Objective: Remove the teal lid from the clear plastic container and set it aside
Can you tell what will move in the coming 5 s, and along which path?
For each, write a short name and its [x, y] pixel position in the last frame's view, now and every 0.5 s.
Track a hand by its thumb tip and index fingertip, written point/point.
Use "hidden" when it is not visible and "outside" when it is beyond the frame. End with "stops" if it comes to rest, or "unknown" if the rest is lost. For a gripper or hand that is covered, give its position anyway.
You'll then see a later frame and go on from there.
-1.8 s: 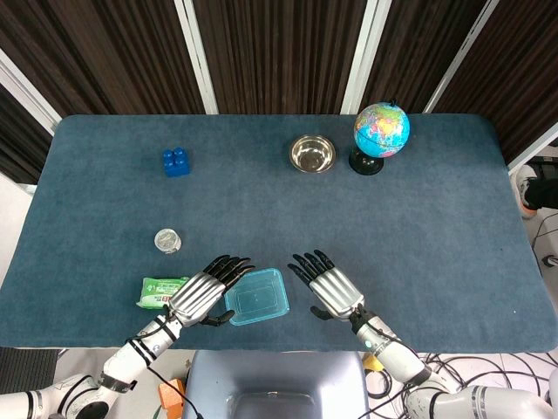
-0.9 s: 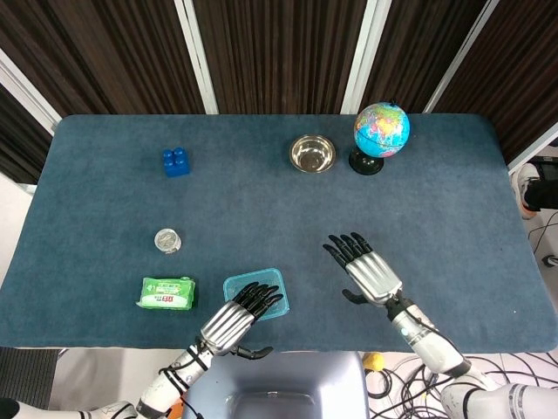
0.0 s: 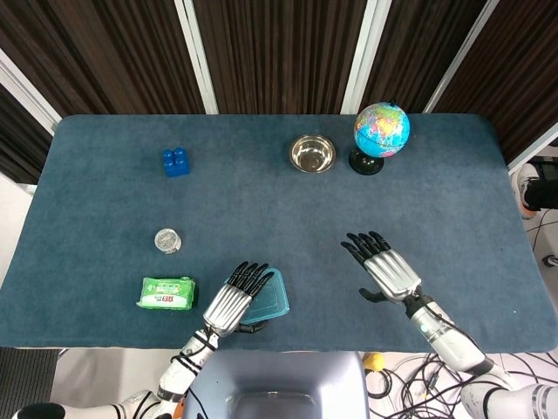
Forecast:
teal lid: [256, 297] [250, 290] [247, 288] [247, 291] stops
clear plastic container: [256, 298] [250, 291] [247, 289] [247, 292] [247, 294] stops
left robot hand: [266, 322]/[274, 273] [254, 317]/[267, 266] [250, 315]/[263, 269] [249, 319]/[261, 274] [247, 321]/[260, 275] [247, 322]/[260, 274] [247, 322]/[260, 274] [248, 323]/[260, 275] [247, 322]/[259, 277] stops
right robot hand: [359, 290]/[341, 243] [358, 291]/[339, 245] [334, 303]/[314, 266] [293, 320]/[276, 295] [274, 324]/[259, 304] [271, 321]/[258, 302] [271, 320]/[258, 300] [270, 320]/[258, 299] stops

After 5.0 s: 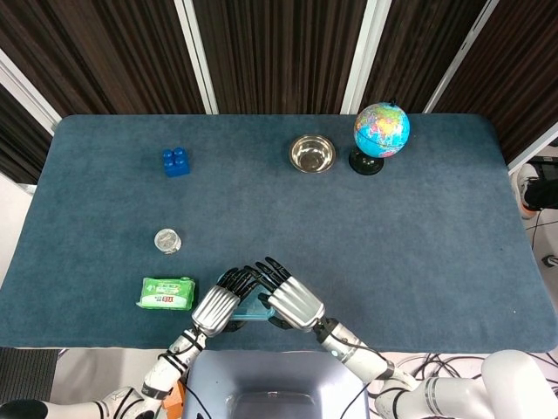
teal lid: [247, 294] [247, 294] [247, 295] [247, 296] [248, 298] [251, 298] [257, 293] [272, 278] [301, 263] [329, 264] [330, 264]
clear plastic container: [245, 297] [245, 297] [245, 299] [244, 301] [245, 305] [247, 307] [254, 304] [260, 302] stops
left robot hand: [245, 323]/[260, 280] [244, 324]/[261, 281] [244, 325]/[261, 283] [244, 328]/[259, 286] [245, 331]/[258, 288] [248, 333]/[258, 287] [248, 325]/[257, 275] [243, 312]/[247, 261] [231, 302]/[232, 254] [219, 300]/[221, 251] [200, 312]/[208, 264]
right robot hand: [269, 318]/[259, 295] [269, 316]/[259, 293] [268, 315]/[257, 292] [267, 317]/[253, 294] [268, 320]/[252, 299] [270, 321]/[254, 301] [275, 318]/[260, 299] [290, 306]/[276, 288] [317, 291]/[304, 271] [334, 292]/[309, 249] [372, 309]/[347, 258]

